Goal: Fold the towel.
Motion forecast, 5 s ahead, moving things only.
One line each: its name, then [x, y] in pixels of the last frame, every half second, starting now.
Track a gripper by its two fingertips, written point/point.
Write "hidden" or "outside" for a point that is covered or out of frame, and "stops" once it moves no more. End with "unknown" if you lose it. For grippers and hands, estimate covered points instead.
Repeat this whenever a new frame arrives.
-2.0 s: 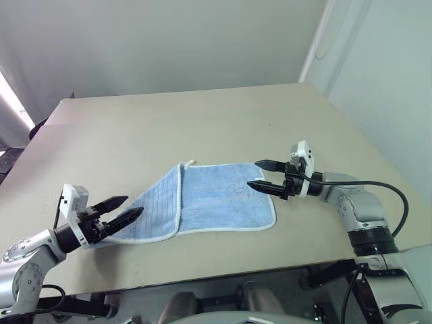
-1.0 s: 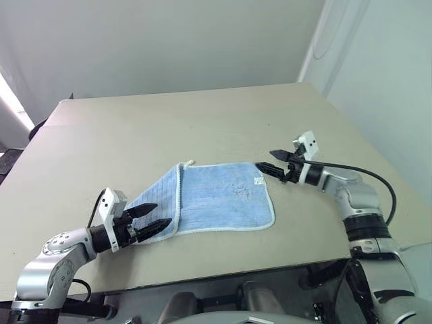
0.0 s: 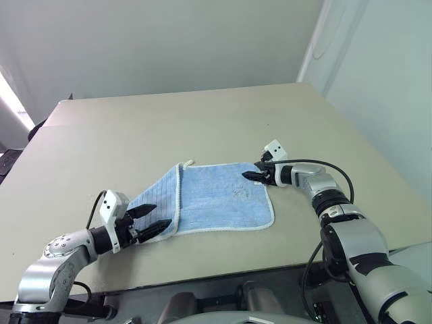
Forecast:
light blue towel: [194, 204] [194, 204] [194, 204] [194, 202] [191, 198] [192, 198] [192, 198] [193, 198] [190, 187] [189, 175] [194, 122]
left gripper: [157, 205]/[172, 220] [156, 212]/[170, 228] [166, 217]/[179, 233] [166, 220]/[169, 222] [146, 216]/[149, 217] [144, 212]/[154, 217] [147, 211]/[155, 215] [154, 211]/[156, 212] [136, 179]/[138, 180] [121, 143]/[123, 145] [113, 103]/[115, 105]
right gripper: [254, 163]/[242, 174] [248, 167]/[246, 169] [248, 169]/[246, 171] [249, 169]/[247, 171] [248, 168]/[246, 170] [250, 171]/[247, 173] [252, 172]/[249, 173] [252, 171]/[250, 173] [254, 156]/[251, 158] [256, 137]/[253, 139] [274, 84]/[272, 85]

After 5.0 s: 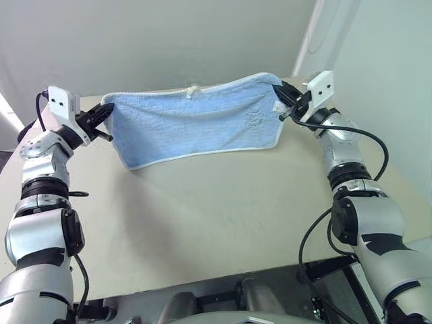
light blue towel: [194, 122] [200, 168] [196, 209] [194, 204] [193, 202] [193, 202] [192, 202] [184, 203] [184, 202] [193, 200] [227, 200]
left gripper: [113, 103]/[115, 105] [112, 181]/[114, 182] [102, 231]/[104, 232] [112, 205]/[114, 206] [112, 192]/[122, 196] [96, 172]/[110, 177] [124, 165]/[134, 175] [148, 180]/[157, 190] [157, 187]/[166, 198] stops
right gripper: [274, 84]/[272, 85] [282, 142]/[280, 143] [288, 200]/[285, 202] [276, 181]/[273, 183] [272, 172]/[265, 179] [300, 155]/[282, 157] [300, 193]/[293, 186] [278, 201]/[271, 192] [260, 199]/[250, 185] [274, 184]/[271, 182] [307, 180]/[304, 179]

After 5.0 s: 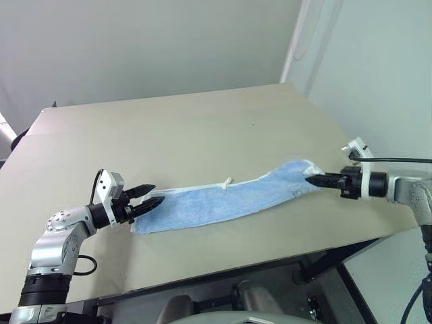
light blue towel: [227, 200] [212, 204] [212, 205] [209, 205] [209, 205] [210, 205] [213, 206] [212, 207] [207, 207] [201, 206] [201, 205]
left gripper: [156, 186]/[165, 197] [159, 189]/[168, 200] [159, 192]/[168, 202] [154, 192]/[164, 202] [143, 196]/[156, 205] [139, 202]/[155, 208] [154, 206]/[164, 208] [167, 210]/[170, 211] [179, 208]/[182, 208] [190, 206]/[193, 206] [206, 203]/[208, 202]
right gripper: [307, 180]/[304, 179] [244, 185]/[241, 191] [228, 183]/[222, 198] [225, 180]/[218, 201] [221, 190]/[215, 213] [222, 179]/[213, 198] [227, 176]/[215, 193] [233, 176]/[219, 192] [239, 177]/[225, 191] [245, 177]/[231, 191] [256, 180]/[240, 192]

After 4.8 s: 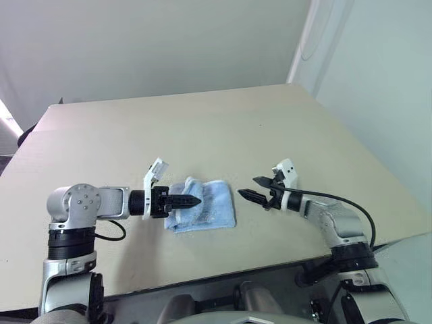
light blue towel: [200, 205] [203, 206] [202, 205] [205, 205] [207, 206] [205, 206] [203, 206] [200, 206] [209, 185] [249, 162] [274, 161]
left gripper: [200, 202]/[202, 200] [216, 205]/[218, 204] [229, 195]/[233, 194] [204, 185]/[217, 206] [213, 190]/[224, 213] [211, 190]/[221, 215] [209, 190]/[219, 218] [192, 180]/[203, 205] [178, 175]/[192, 197] [175, 169]/[190, 189] [173, 164]/[190, 183]
right gripper: [252, 178]/[238, 190] [261, 184]/[244, 194] [262, 184]/[245, 194] [261, 183]/[244, 194] [261, 185]/[244, 194] [241, 196]/[230, 199] [222, 206]/[215, 205] [214, 209]/[210, 208] [220, 181]/[217, 180] [260, 159]/[257, 157] [286, 163]/[283, 161]

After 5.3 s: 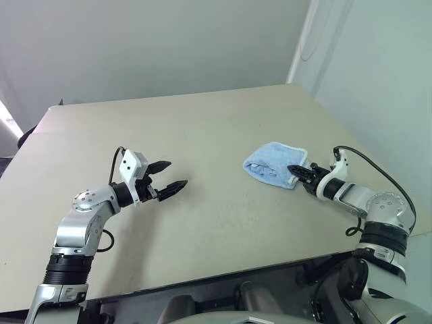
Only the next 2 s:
left gripper: [171, 163]/[188, 181] [170, 163]/[186, 181] [168, 163]/[184, 179] [165, 168]/[182, 185] [158, 166]/[175, 184]
right gripper: [290, 169]/[287, 167] [291, 190]/[283, 179] [302, 131]/[284, 134] [278, 160]/[261, 173] [288, 151]/[274, 169]

